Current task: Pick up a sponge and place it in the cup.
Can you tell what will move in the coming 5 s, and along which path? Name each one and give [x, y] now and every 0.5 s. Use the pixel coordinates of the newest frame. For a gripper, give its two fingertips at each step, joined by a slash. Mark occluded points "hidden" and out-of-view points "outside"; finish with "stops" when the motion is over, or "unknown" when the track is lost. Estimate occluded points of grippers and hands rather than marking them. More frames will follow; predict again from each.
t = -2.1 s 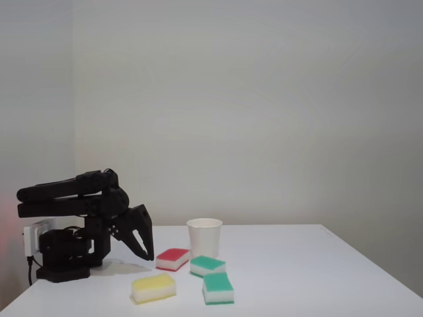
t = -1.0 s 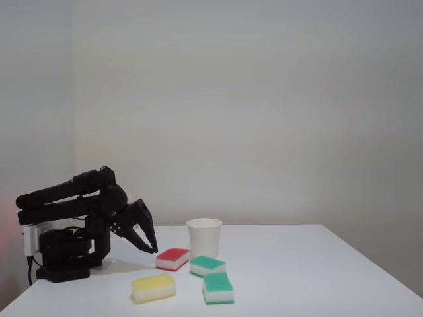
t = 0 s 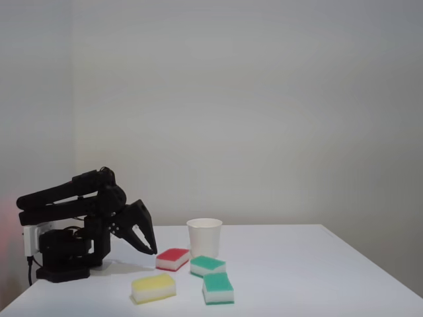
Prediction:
black gripper: [151, 254]/[156, 254] [147, 228]/[152, 228] [157, 213]/[162, 214] [180, 213]/[184, 214] [202, 231]/[207, 232] [217, 249]/[221, 251] [216, 268]/[221, 270] [195, 260]/[214, 260] [191, 270]/[223, 272] [197, 282]/[235, 286] [201, 288]/[242, 292]

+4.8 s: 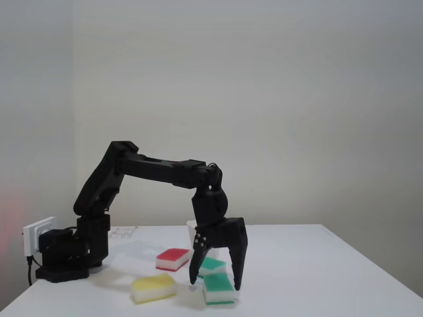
green and white sponge: [219, 289] [232, 290] [240, 292] [219, 240] [214, 210] [210, 180] [202, 184] [200, 192] [198, 198] [197, 205] [195, 211]
black gripper: [192, 284]/[237, 290] [215, 295]/[249, 295] [230, 288]/[243, 291] [209, 234]/[222, 236] [205, 206]/[217, 206] [200, 178]/[212, 176] [194, 182]/[206, 181] [192, 190]/[204, 189] [190, 196]/[203, 196] [187, 203]/[203, 203] [184, 210]/[203, 210]

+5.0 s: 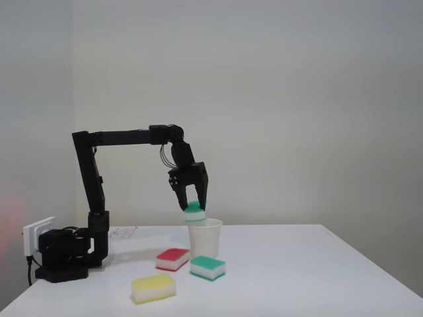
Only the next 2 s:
green and white sponge: [195, 211] [193, 217] [195, 222] [199, 227] [203, 232]
black gripper: [184, 210]/[203, 210] [182, 212]/[204, 212] [182, 211]/[203, 211] [185, 207]/[199, 207] [188, 203]/[196, 203]

